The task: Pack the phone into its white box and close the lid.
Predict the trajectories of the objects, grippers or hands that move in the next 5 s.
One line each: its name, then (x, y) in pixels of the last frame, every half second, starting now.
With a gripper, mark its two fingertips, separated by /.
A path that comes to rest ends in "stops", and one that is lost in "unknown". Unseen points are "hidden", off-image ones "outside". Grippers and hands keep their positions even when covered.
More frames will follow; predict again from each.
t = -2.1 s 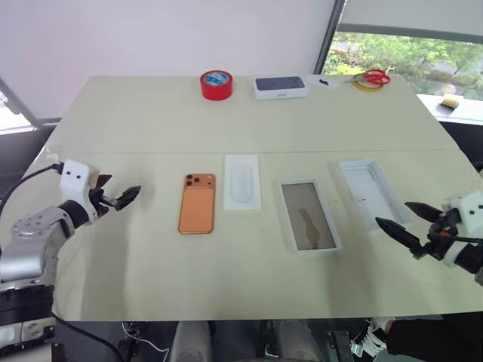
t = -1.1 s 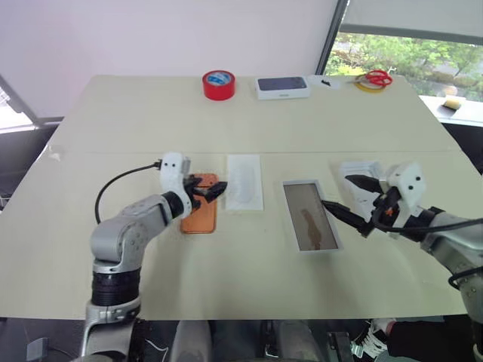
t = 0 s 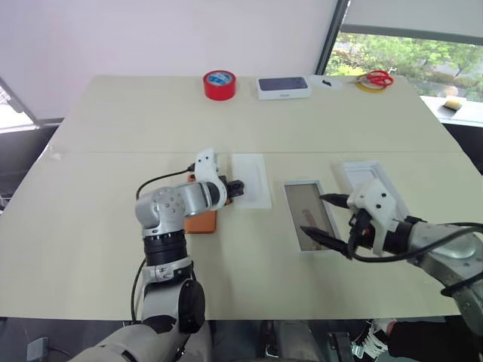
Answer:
white insert tray: (251, 181) (250, 180) (238, 171) (232, 152) (254, 172) (273, 195) (273, 195) (273, 193) (272, 195) (270, 198) (269, 200)
white box base with brown interior: (311, 216) (311, 216) (307, 213) (272, 197) (272, 197) (272, 197) (272, 197) (272, 197) (272, 198) (270, 200) (269, 201)
left gripper: (241, 184)/(236, 189) (239, 186)/(235, 188) (226, 173)/(224, 175) (219, 156)/(218, 159) (242, 172)/(240, 175) (262, 179)/(258, 183) (224, 165)/(199, 160) (217, 198)/(197, 178) (215, 207)/(196, 183) (200, 200)/(185, 189) (186, 193)/(174, 198)
right gripper: (300, 226)/(319, 197) (308, 273)/(311, 239) (300, 250)/(302, 244) (273, 227)/(277, 216) (304, 213)/(315, 189) (305, 209)/(316, 185) (280, 183)/(281, 180) (272, 176)/(274, 174) (266, 202)/(267, 200) (246, 212)/(247, 210) (220, 206)/(222, 204)

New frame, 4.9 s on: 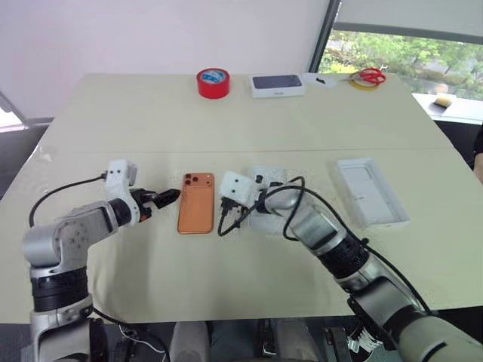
orange phone: (198, 203) (199, 204) (202, 201) (203, 199) (204, 196) (240, 187) (264, 194) (268, 198) (274, 199) (274, 199) (289, 208)
white insert tray: (269, 200) (269, 200) (269, 200) (269, 200) (269, 200) (272, 200) (273, 201) (273, 201) (273, 201) (273, 201) (289, 209)
white box base with brown interior: (269, 201) (269, 201) (269, 201) (269, 201) (269, 201) (272, 202) (273, 202) (273, 202) (273, 202) (273, 202) (289, 210)
left gripper: (180, 191)/(171, 196) (207, 203)/(186, 207) (221, 206)/(201, 209) (213, 200)/(201, 203) (205, 194)/(200, 197) (238, 183)/(235, 186) (263, 189)/(259, 192) (269, 180)/(261, 186) (223, 186)/(220, 188) (219, 195)/(217, 198) (248, 212)/(247, 214)
right gripper: (221, 206)/(223, 204) (217, 208)/(218, 206) (217, 210)/(218, 208) (221, 206)/(222, 204) (226, 201)/(228, 199) (288, 197)/(288, 195) (312, 198)/(313, 196) (309, 204)/(310, 202) (305, 192)/(306, 189) (272, 191)/(273, 189) (297, 203)/(299, 201)

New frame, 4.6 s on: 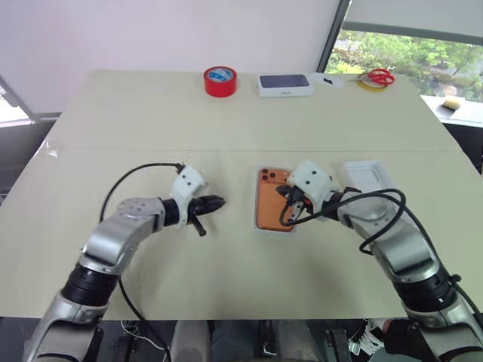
orange phone: (274, 199) (293, 210) (312, 221) (327, 229) stops
white insert tray: (273, 201) (292, 211) (311, 222) (327, 230) stops
white box base with brown interior: (273, 202) (292, 213) (311, 223) (327, 232) stops
white box lid with orange phone picture: (374, 195) (378, 196) (381, 197) (383, 198) (383, 198) (383, 198) (382, 197) (364, 186) (292, 167) (270, 207) (285, 211)
left gripper: (225, 201)/(223, 203) (254, 215)/(252, 217) (283, 228)/(281, 231) (303, 238)/(301, 240) (292, 223)/(290, 225) (262, 204)/(262, 207) (248, 201)/(248, 204) (242, 197)/(241, 200) (229, 183)/(228, 185) (245, 192)/(244, 194) (257, 196)/(255, 199)
right gripper: (275, 189)/(277, 187) (303, 207)/(304, 204) (330, 224)/(332, 222) (351, 236)/(352, 234) (356, 224)/(362, 220) (362, 191)/(387, 182) (349, 198)/(368, 195) (342, 187)/(346, 184) (283, 163)/(287, 162) (262, 197)/(266, 197) (299, 199)/(302, 198)

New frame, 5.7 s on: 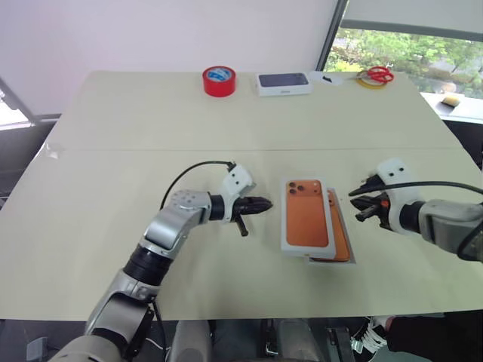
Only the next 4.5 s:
white box lid with orange phone picture: (307, 216) (314, 216) (327, 221) (332, 223) (331, 224) (329, 225) stops
left gripper: (272, 203)/(272, 205) (283, 212)/(283, 215) (300, 218)/(299, 220) (305, 219)/(304, 222) (307, 214)/(306, 216) (310, 206)/(308, 209) (312, 199)/(310, 201) (243, 186)/(241, 188) (181, 174)/(180, 177) (167, 172)/(165, 175)
right gripper: (350, 201)/(352, 199) (335, 209)/(336, 207) (342, 217)/(343, 215) (346, 221)/(347, 218) (343, 222)/(345, 220) (339, 224)/(341, 222) (335, 226)/(337, 224) (350, 200)/(351, 198) (357, 181)/(358, 179) (352, 181)/(353, 179)

